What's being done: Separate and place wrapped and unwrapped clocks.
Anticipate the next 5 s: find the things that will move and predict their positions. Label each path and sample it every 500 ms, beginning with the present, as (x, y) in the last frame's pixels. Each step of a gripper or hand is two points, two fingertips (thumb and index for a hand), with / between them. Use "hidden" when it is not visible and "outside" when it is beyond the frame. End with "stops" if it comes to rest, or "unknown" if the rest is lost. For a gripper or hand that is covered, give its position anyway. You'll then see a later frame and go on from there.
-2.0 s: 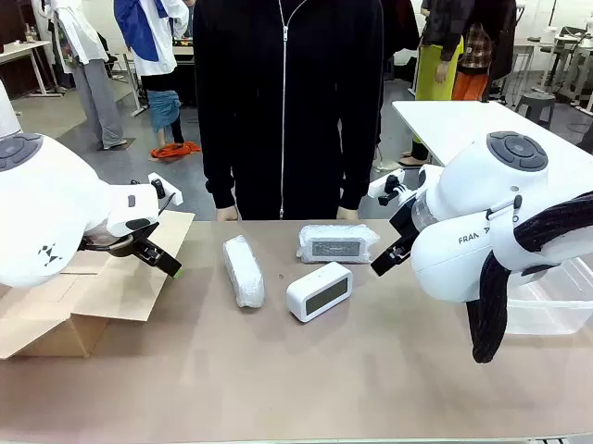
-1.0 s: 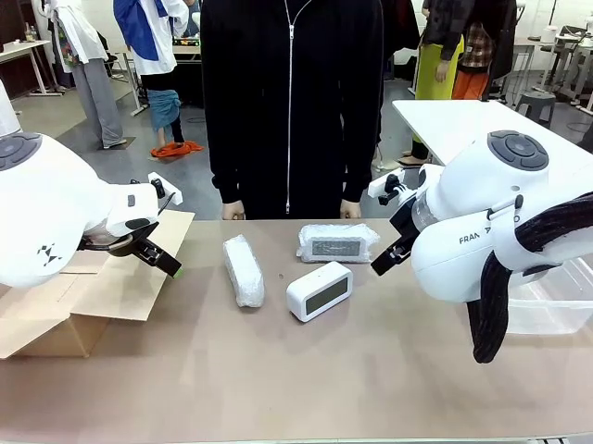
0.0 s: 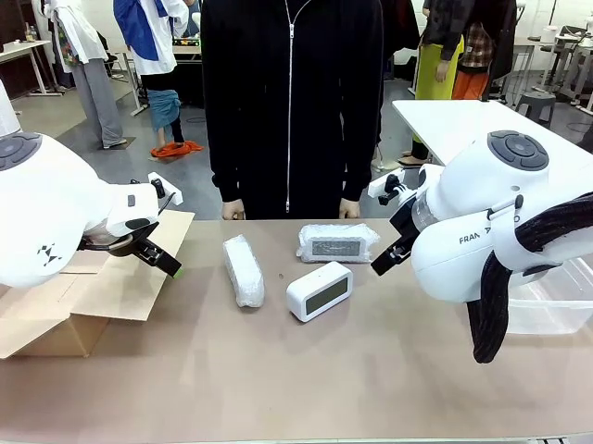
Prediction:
hand on the left: (243, 219)/(235, 221) (243, 219)/(235, 221) (244, 219)/(236, 221) (242, 219)/(234, 221) (242, 219)/(234, 221) (247, 214)/(242, 218) (252, 209)/(250, 215) (258, 203)/(258, 212) (245, 185)/(243, 195) (233, 167)/(227, 177) (235, 183)/(228, 190)
hand on the right: (341, 217)/(348, 219) (342, 217)/(349, 219) (342, 218)/(349, 219) (341, 218)/(348, 220) (341, 218)/(348, 220) (341, 218)/(348, 220) (341, 218)/(348, 220) (341, 218)/(348, 219) (348, 195)/(355, 199) (355, 172)/(361, 180) (351, 185)/(358, 191)

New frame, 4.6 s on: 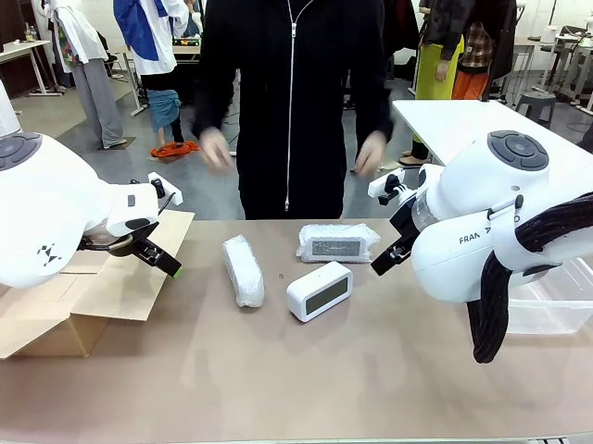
hand on the left: (231, 164)/(224, 174) (236, 188)/(229, 194) (241, 213)/(233, 214) (242, 218)/(234, 219) (242, 218)/(234, 219) (242, 218)/(234, 219) (242, 218)/(235, 219) (242, 218)/(235, 219) (244, 205)/(234, 208) (257, 145)/(246, 149) (256, 185)/(233, 211)
hand on the right: (357, 167)/(362, 176) (350, 190)/(356, 195) (343, 212)/(351, 214) (342, 217)/(349, 218) (341, 217)/(349, 218) (341, 217)/(349, 218) (342, 217)/(349, 218) (342, 217)/(349, 218) (341, 217)/(349, 218) (337, 216)/(345, 216) (343, 212)/(346, 216)
robot's left gripper: (176, 273)/(146, 253) (176, 273)/(146, 253) (171, 255)/(141, 235) (150, 220)/(122, 193) (102, 193)/(77, 162) (38, 172)/(15, 142) (23, 181)/(8, 154) stops
robot's right gripper: (407, 249)/(376, 269) (407, 249)/(376, 269) (411, 238)/(380, 259) (424, 206)/(391, 232) (465, 165)/(433, 194) (525, 144)/(497, 173) (540, 150)/(520, 178) stops

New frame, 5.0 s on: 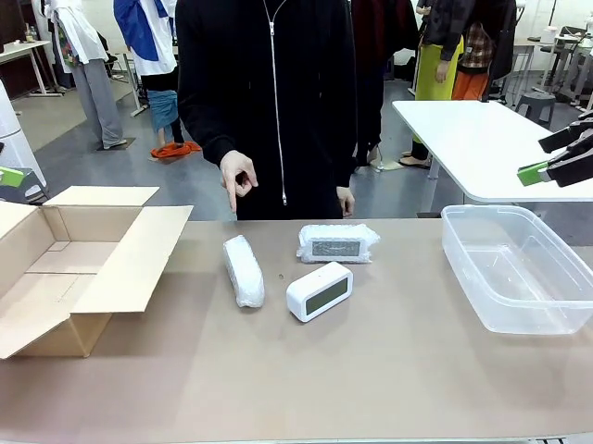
hand on the left: (256, 185)/(233, 211) (260, 184)/(237, 210) (264, 184)/(240, 208) (267, 183)/(243, 207) (269, 184)/(246, 209) stops
robot's left gripper: (21, 180)/(5, 152) (21, 180)/(5, 152) (21, 180)/(5, 152) (32, 180)/(16, 151) (83, 186)/(56, 164) (137, 205)/(98, 193) (194, 213)/(148, 211) (236, 224)/(190, 228) (255, 235)/(212, 243) (243, 247)/(202, 256) (254, 249)/(213, 258)

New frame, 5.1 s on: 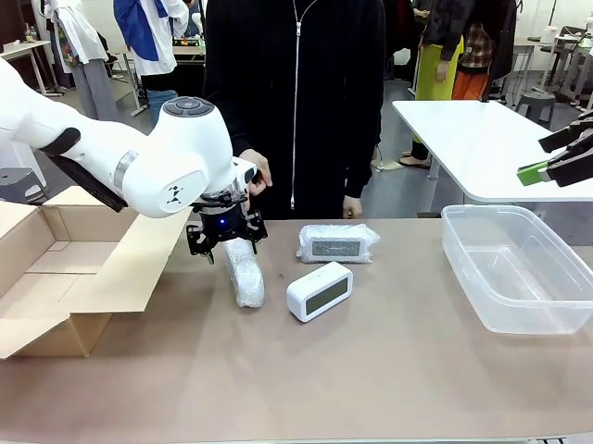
bubble-wrapped clock: (244, 271) (244, 271) (244, 271) (244, 271) (243, 272) (241, 274) (240, 275) (237, 266) (223, 237) (216, 215) (219, 215)
hand on the left: (271, 185)/(247, 210) (271, 186)/(247, 211) (270, 185)/(247, 210) (269, 185)/(246, 210) (265, 163)/(246, 183) (260, 136)/(247, 149) (253, 131)/(245, 139) (242, 195)/(234, 201) (241, 216)/(233, 219) stops
robot's left gripper: (254, 251)/(213, 260) (256, 256)/(216, 265) (262, 250)/(224, 261) (262, 250)/(223, 261) (254, 255)/(228, 262) (241, 259)/(234, 261) (247, 258)/(229, 262) (245, 252)/(242, 252) (236, 214)/(220, 211) (226, 196)/(223, 196) (240, 199)/(215, 195)

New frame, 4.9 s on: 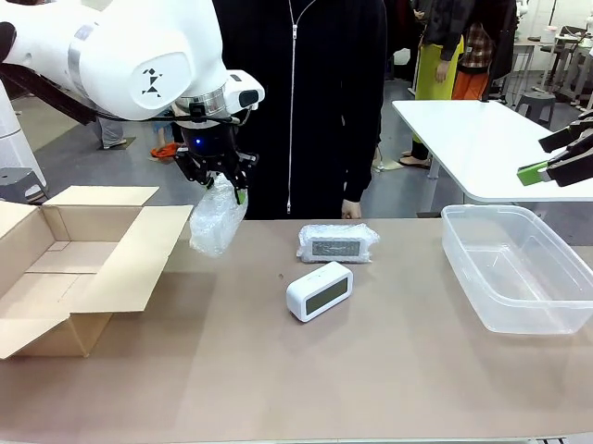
bubble-wrapped clock: (219, 215) (219, 215) (217, 212) (208, 201) (199, 190) (145, 185) (79, 181) (26, 181) (27, 191) stops
robot's left gripper: (240, 199)/(215, 195) (239, 199)/(215, 195) (240, 199)/(215, 195) (240, 199)/(215, 195) (231, 180)/(206, 176) (167, 138)/(141, 132) (81, 131)/(51, 124) (51, 165)/(22, 159) (51, 180)/(26, 170) stops

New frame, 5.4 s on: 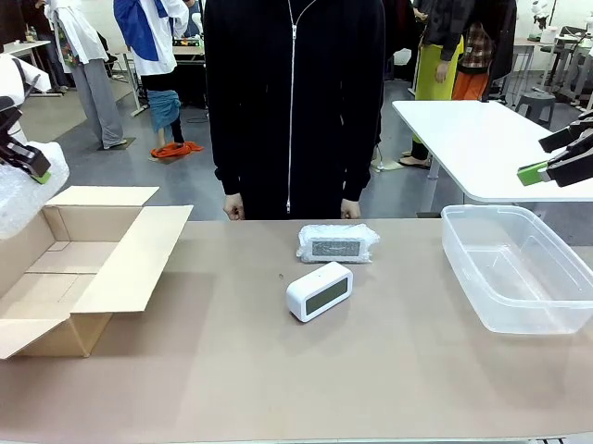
bubble-wrapped clock: (25, 190) (5, 188) (23, 218) (44, 235) (56, 249) (63, 245) (80, 258) stops
robot's left gripper: (44, 178)/(20, 167) (0, 189)/outside (45, 204)/(26, 196) (68, 225)/(49, 217) (82, 239)/(65, 230) (86, 235)/(63, 223) (89, 235)/(59, 220) (83, 228)/(52, 212) (75, 219)/(44, 200) (76, 207)/(42, 186) (70, 201)/(34, 181)

